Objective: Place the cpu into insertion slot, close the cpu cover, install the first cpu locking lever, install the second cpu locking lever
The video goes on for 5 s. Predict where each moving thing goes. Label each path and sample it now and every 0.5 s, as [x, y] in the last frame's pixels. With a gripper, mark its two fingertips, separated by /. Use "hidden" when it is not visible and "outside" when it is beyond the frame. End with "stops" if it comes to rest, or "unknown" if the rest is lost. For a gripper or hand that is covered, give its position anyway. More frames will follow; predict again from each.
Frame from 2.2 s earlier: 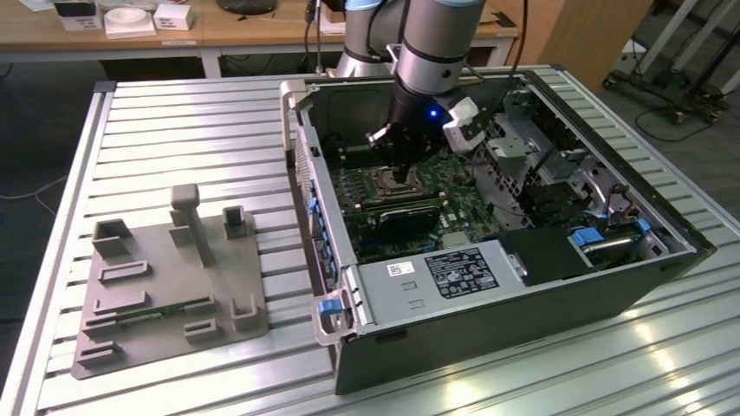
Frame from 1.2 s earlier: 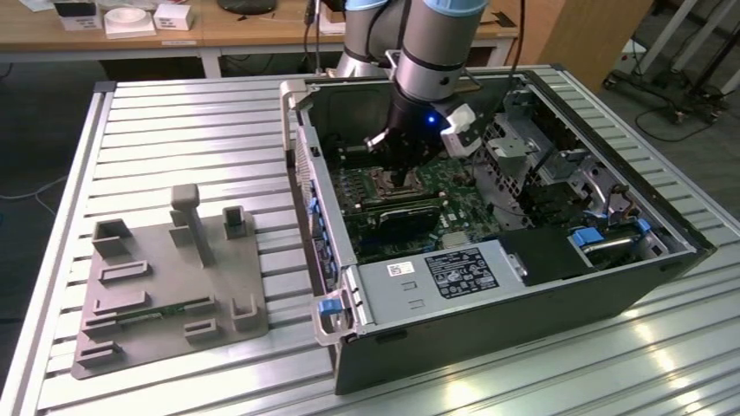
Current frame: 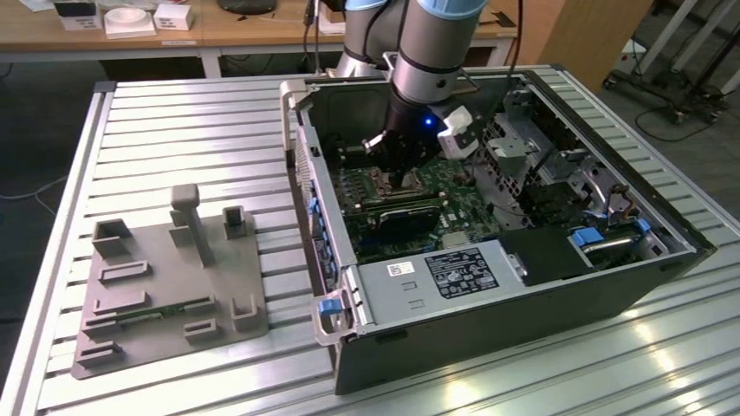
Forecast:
gripper: [395, 186]/[395, 186] [395, 186]/[394, 186] [395, 186]/[394, 186] [393, 188]/[393, 189] [391, 190]/[390, 190] [389, 192]/[388, 192] [386, 194]/[386, 194] stops

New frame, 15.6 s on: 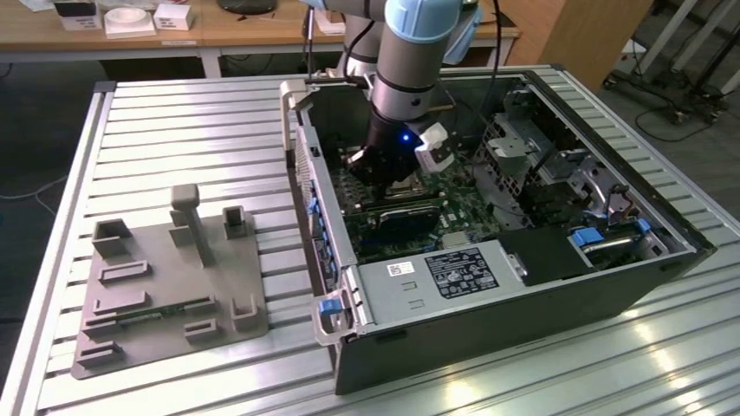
gripper: [379, 198]/[379, 198] [379, 197]/[379, 197] [380, 195]/[379, 195] [380, 191]/[380, 191] [381, 186]/[381, 186] [382, 182]/[382, 182] [383, 178]/[382, 178] [383, 174]/[383, 174] stops

